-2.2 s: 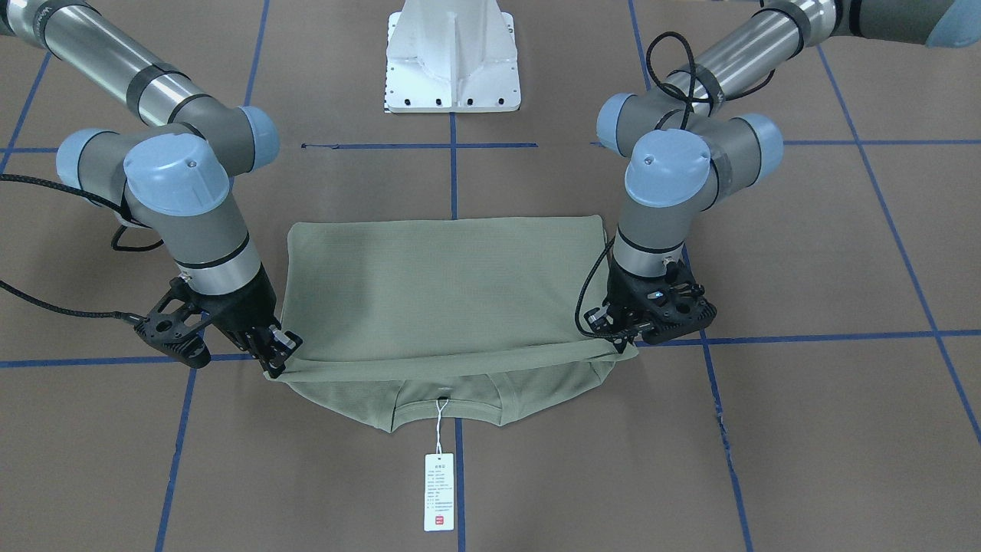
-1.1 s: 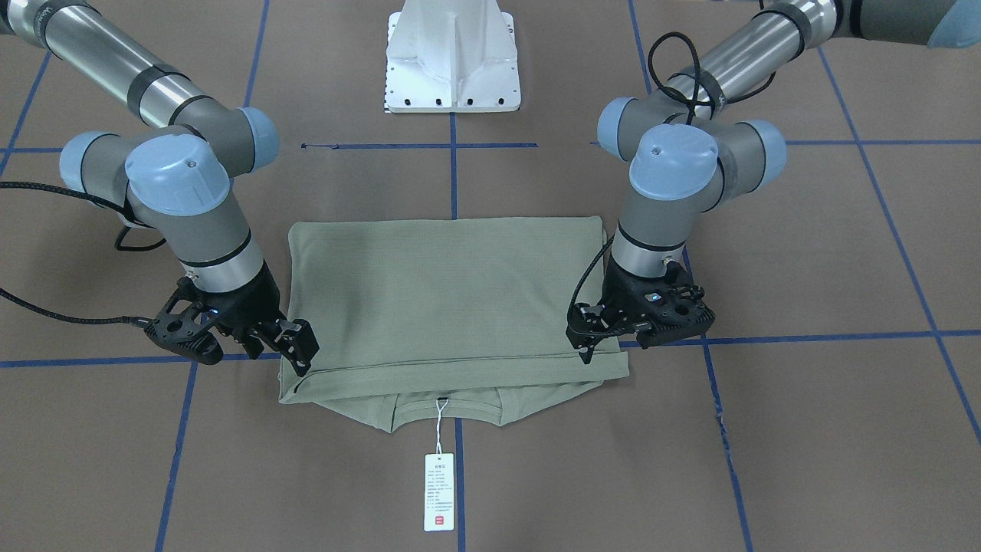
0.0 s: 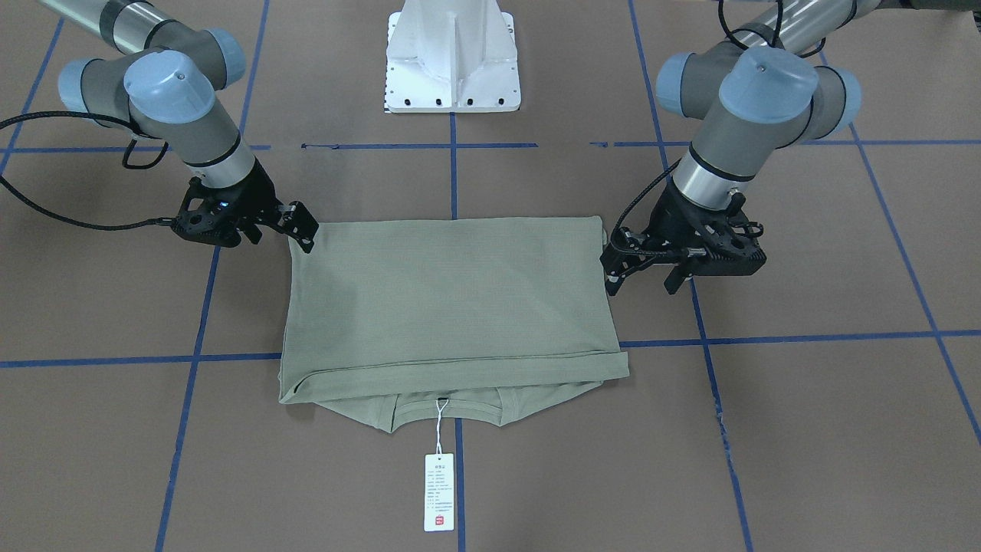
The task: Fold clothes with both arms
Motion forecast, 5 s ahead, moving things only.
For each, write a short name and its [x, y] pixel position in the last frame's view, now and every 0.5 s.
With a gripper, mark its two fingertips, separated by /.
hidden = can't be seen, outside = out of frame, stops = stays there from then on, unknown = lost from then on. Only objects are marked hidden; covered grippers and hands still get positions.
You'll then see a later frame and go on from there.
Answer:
green T-shirt with white tag: [451, 316] [451, 316] [450, 315] [440, 308] [430, 301] [411, 280] [375, 235] [354, 209] stops
robot's left gripper: [666, 291]/[612, 291] [681, 288]/[627, 290] [685, 284]/[631, 285] [683, 281]/[629, 282] [680, 279]/[625, 278] [676, 274]/[622, 273] [674, 272]/[618, 269] [648, 259]/[594, 255] [571, 211]/[524, 212] [532, 179]/[490, 185] [524, 185]/[486, 192]
robot's right gripper: [309, 249]/[261, 241] [322, 233]/[275, 227] [326, 229]/[282, 224] [314, 229]/[301, 227] [301, 222]/[300, 222] [282, 164]/[281, 164] [281, 76]/[279, 76] [299, 57]/[281, 55] [308, 99]/[263, 94] [308, 112]/[264, 109] [306, 117]/[262, 113]

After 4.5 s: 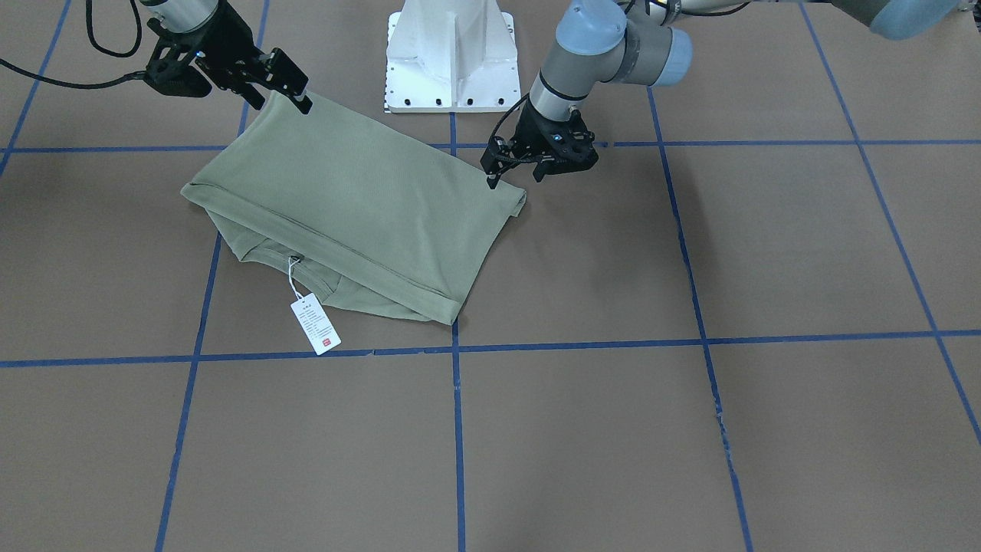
green T-shirt with white tag: [354, 209] [354, 209] [354, 209] [369, 221] [397, 245] [425, 269] [441, 291] [446, 310] [451, 328] stops
robot's left gripper: [532, 179]/[490, 185] [524, 185]/[486, 193] [523, 193]/[490, 200] [509, 195]/[505, 196] [528, 220]/[524, 221] [576, 296]/[571, 297] [580, 386]/[575, 387] [552, 442]/[547, 442] [568, 450]/[526, 452] [620, 425]/[559, 422] [667, 334]/[603, 330]
robot's right gripper: [308, 112]/[264, 109] [306, 117]/[262, 113] [306, 117]/[262, 113] [305, 117]/[261, 113] [303, 117]/[260, 113] [299, 121]/[256, 117] [299, 123]/[257, 120] [300, 124]/[257, 121] [310, 138]/[267, 134] [337, 173]/[288, 169] [372, 202]/[317, 204]

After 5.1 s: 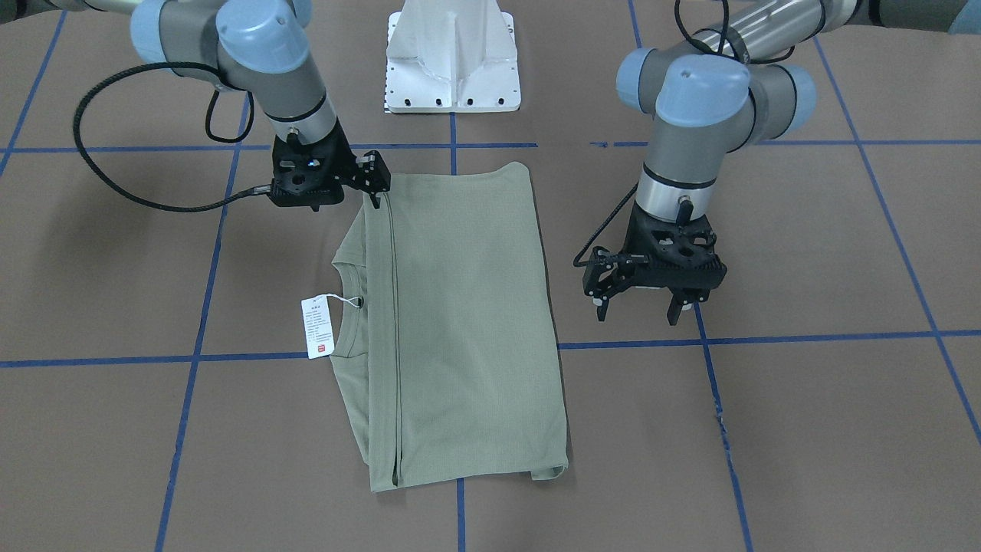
robot's left gripper: [668, 323]/[603, 318] [664, 281]/[601, 275] [663, 277]/[600, 271] [660, 276]/[598, 269] [659, 276]/[598, 269] [659, 277]/[598, 270] [654, 275]/[593, 268] [637, 269]/[577, 261] stops
robot's right gripper: [376, 205]/[321, 208] [394, 199]/[344, 215] [397, 193]/[349, 210] [393, 193]/[346, 210] [386, 195]/[340, 211] [380, 197]/[333, 213] [365, 202]/[317, 217] [338, 198]/[288, 211] [365, 215]/[314, 230] [386, 240]/[350, 253] [397, 250]/[367, 262]

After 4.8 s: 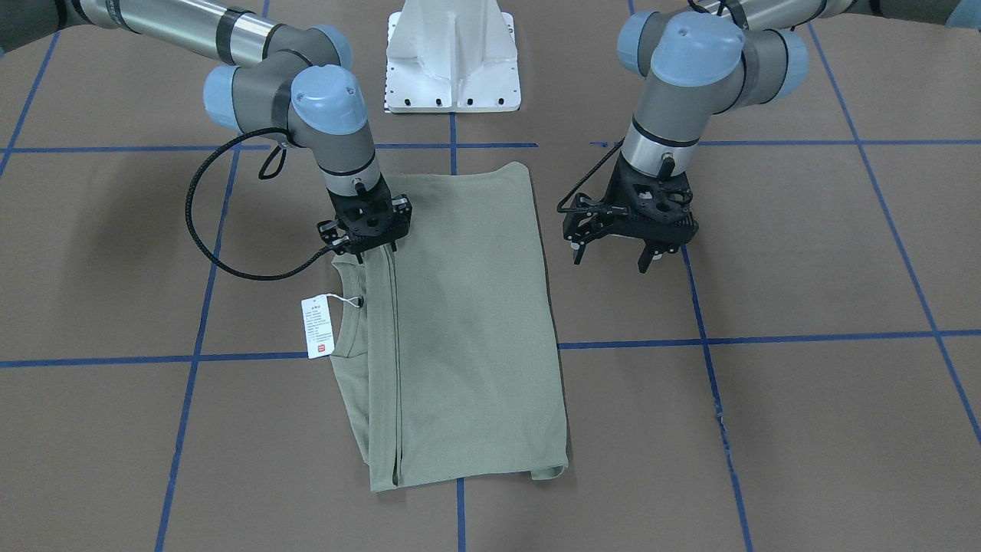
robot's left gripper: [639, 270]/[579, 261] [640, 271]/[580, 262] [640, 271]/[580, 262] [640, 271]/[580, 262] [642, 272]/[582, 263] [642, 273]/[583, 264] [642, 273]/[583, 264] [641, 273]/[582, 264] [637, 269]/[576, 256] [636, 259]/[573, 243] [637, 257]/[574, 241]
robot's right gripper: [393, 249]/[362, 261] [396, 252]/[369, 262] [391, 254]/[374, 261] [388, 255]/[380, 258] [384, 255]/[383, 256] [354, 253]/[353, 253] [335, 245]/[330, 247] [346, 254]/[298, 267] [370, 293]/[314, 308] [380, 324]/[325, 340] [375, 341]/[319, 357]

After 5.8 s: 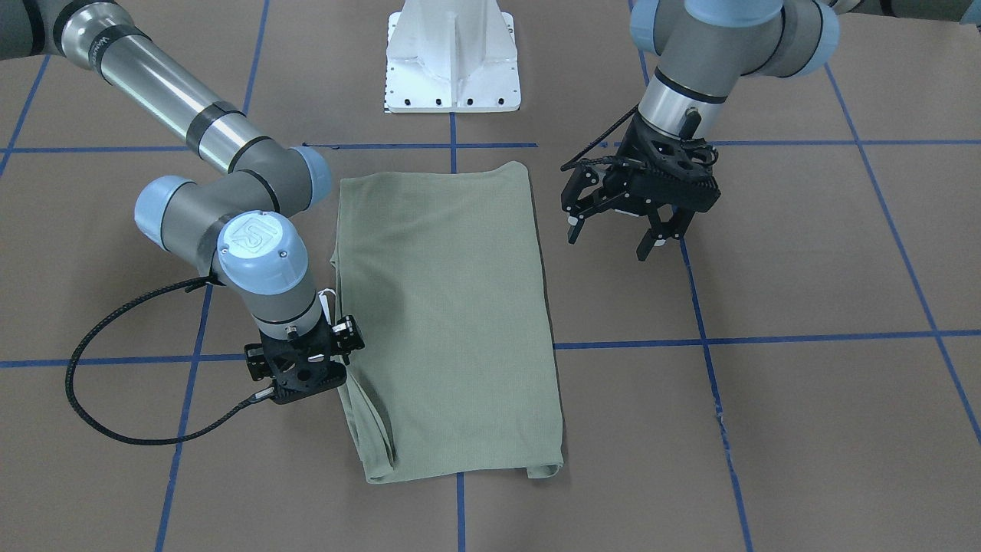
robot's left gripper: [637, 257]/[574, 241] [637, 257]/[574, 241] [645, 261]/[581, 245] [652, 264]/[587, 248] [655, 265]/[590, 250] [656, 266]/[590, 251] [655, 266]/[589, 250] [655, 267]/[589, 251] [650, 262]/[586, 246] [629, 234]/[573, 226] [573, 205]/[527, 209]
robot's right gripper: [344, 360]/[286, 378] [333, 370]/[274, 388] [371, 389]/[311, 409] [385, 412]/[326, 434] [383, 415]/[325, 437] [382, 415]/[324, 436] [370, 424]/[311, 445] [351, 437]/[289, 458] [357, 431]/[295, 454] [359, 352]/[296, 373] [353, 259]/[292, 275]

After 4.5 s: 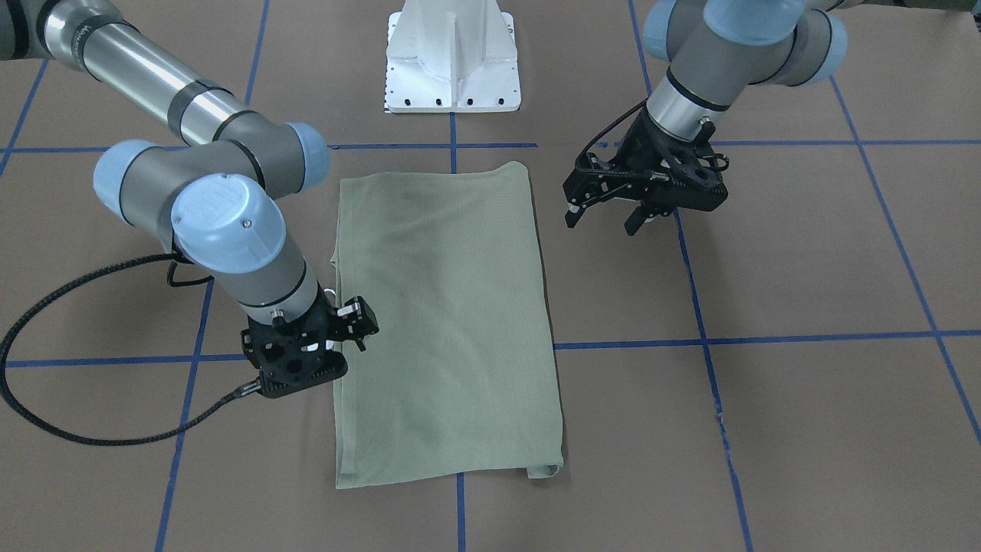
robot's left gripper: [626, 233]/[572, 225] [571, 203]/[526, 208] [546, 175]/[503, 186] [542, 177]/[500, 188] [534, 178]/[499, 188] [530, 177]/[499, 185] [532, 176]/[505, 184] [527, 177]/[508, 182] [516, 177]/[513, 178] [511, 172]/[510, 172] [509, 170]/[507, 170]
robot's right gripper: [359, 348]/[296, 368] [353, 256]/[292, 272] [359, 214]/[300, 228] [362, 211]/[304, 223] [361, 211]/[303, 224] [362, 211]/[304, 224] [362, 212]/[304, 224] [358, 215]/[300, 227] [355, 216]/[296, 228] [360, 210]/[302, 217] [377, 180]/[325, 175]

